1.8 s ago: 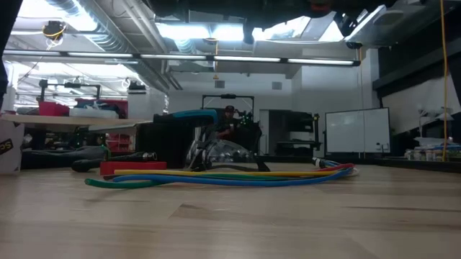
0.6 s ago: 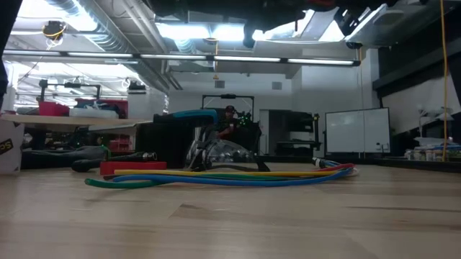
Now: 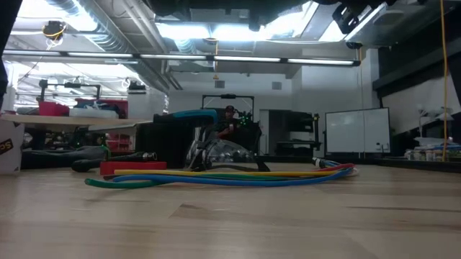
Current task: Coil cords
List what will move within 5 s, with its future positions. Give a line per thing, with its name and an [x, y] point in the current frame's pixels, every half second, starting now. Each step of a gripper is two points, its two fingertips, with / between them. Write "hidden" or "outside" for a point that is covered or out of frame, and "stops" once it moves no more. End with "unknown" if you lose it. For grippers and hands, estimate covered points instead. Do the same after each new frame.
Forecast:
coiled red cord: hidden hidden hidden hidden hidden hidden [225, 57] [248, 60] [273, 53] [277, 45] [271, 57]
robot's left gripper: outside outside outside [295, 5]/[295, 5] [269, 3]/[269, 3] [229, 11]/[229, 11] [208, 65]/[208, 65] [232, 78]/[232, 78] [259, 60]/[259, 60] [260, 52]/[260, 52] [261, 57]/[261, 57]
robot's right gripper: outside outside outside outside outside/[321, 1] outside outside/[366, 4] [367, 3]/[364, 12] [358, 30]/[356, 38] [358, 44]/[356, 50] [352, 42]/[348, 50]

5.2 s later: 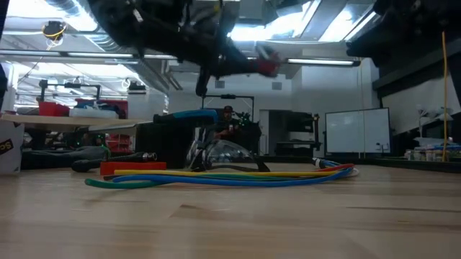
coiled red cord: [268, 62] [244, 97] [220, 132] [221, 153] [224, 156] stops
robot's left gripper: [257, 66]/[257, 66] [230, 101]/[230, 101] [208, 134]/[208, 134] [201, 158]/[201, 158] [197, 159]/[197, 159] [193, 164]/[199, 158] [184, 159]/[190, 153] [187, 79]/[189, 73] [154, 27]/[154, 18] [167, 34]/[166, 24] [170, 49]/[169, 41]
robot's right gripper: [352, 47]/[348, 54] [352, 53]/[347, 60] [352, 53]/[347, 60] [352, 53]/[348, 60] [352, 53]/[348, 61] [352, 53]/[348, 61] [352, 53]/[348, 60] [372, 7]/[367, 17] [402, 13]/[399, 21] outside/[400, 11] [376, 27]/[369, 36]

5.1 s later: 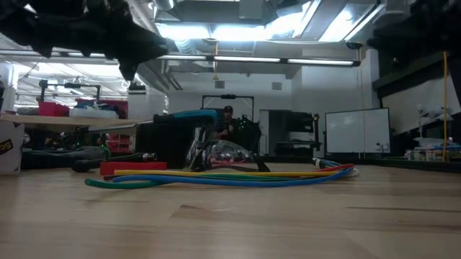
robot's left gripper: [168, 52]/[167, 43] [158, 76]/[157, 69] [148, 88]/[146, 80] [141, 85]/[136, 77] [141, 86]/[136, 77] [136, 108]/[132, 101] [121, 140]/[119, 135] [121, 141]/[120, 136] [119, 144]/[119, 137] [116, 133]/[115, 125] [122, 100]/[120, 91]
robot's right gripper: [373, 33]/[367, 42] [369, 65]/[364, 73] [371, 67]/[365, 76] [382, 60]/[373, 71] [358, 73]/[355, 81] [351, 86]/[350, 92] [351, 87]/[350, 94] [351, 88]/[350, 94] [351, 88]/[350, 94] [353, 75]/[352, 82] [353, 76]/[352, 84]

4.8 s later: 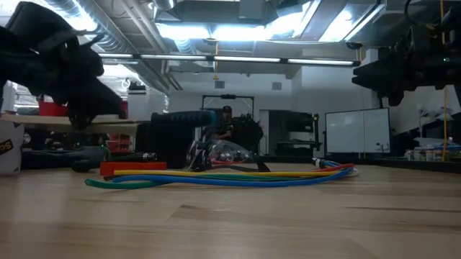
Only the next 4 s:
robot's left gripper: [120, 113]/[118, 105] [123, 78]/[120, 68] [122, 66]/[118, 55] stops

